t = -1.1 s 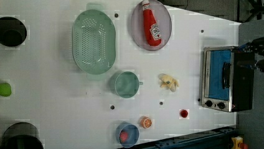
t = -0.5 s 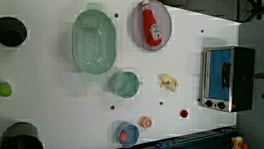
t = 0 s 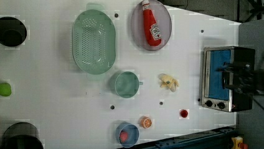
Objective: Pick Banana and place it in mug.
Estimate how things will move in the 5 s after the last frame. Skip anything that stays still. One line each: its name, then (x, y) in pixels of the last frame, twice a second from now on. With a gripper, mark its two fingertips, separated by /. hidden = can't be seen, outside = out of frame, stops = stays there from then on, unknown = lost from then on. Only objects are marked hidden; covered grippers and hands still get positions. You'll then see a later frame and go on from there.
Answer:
peeled yellow toy banana: (169, 82) (169, 82) (169, 82) (169, 82) (167, 79) (180, 81) (195, 83) (206, 86) (198, 92) (148, 105) (134, 94)
black robot gripper: (217, 70)/(224, 86) (193, 73)/(202, 87) (173, 75)/(184, 87) (167, 76)/(177, 86) (166, 74)/(172, 80) (178, 75)/(185, 82) (194, 77)/(201, 84) (205, 78)/(213, 86) (196, 84)/(204, 91) (146, 98)/(153, 105) (133, 88)/(140, 95)

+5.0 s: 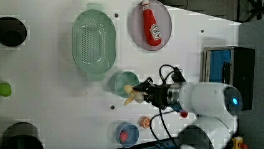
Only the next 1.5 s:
peeled yellow toy banana: (134, 94) (135, 94) (125, 83) (125, 83)
black robot gripper: (133, 88)/(140, 95) (132, 86)/(142, 98) (143, 76)/(154, 94) (186, 70)/(196, 92)

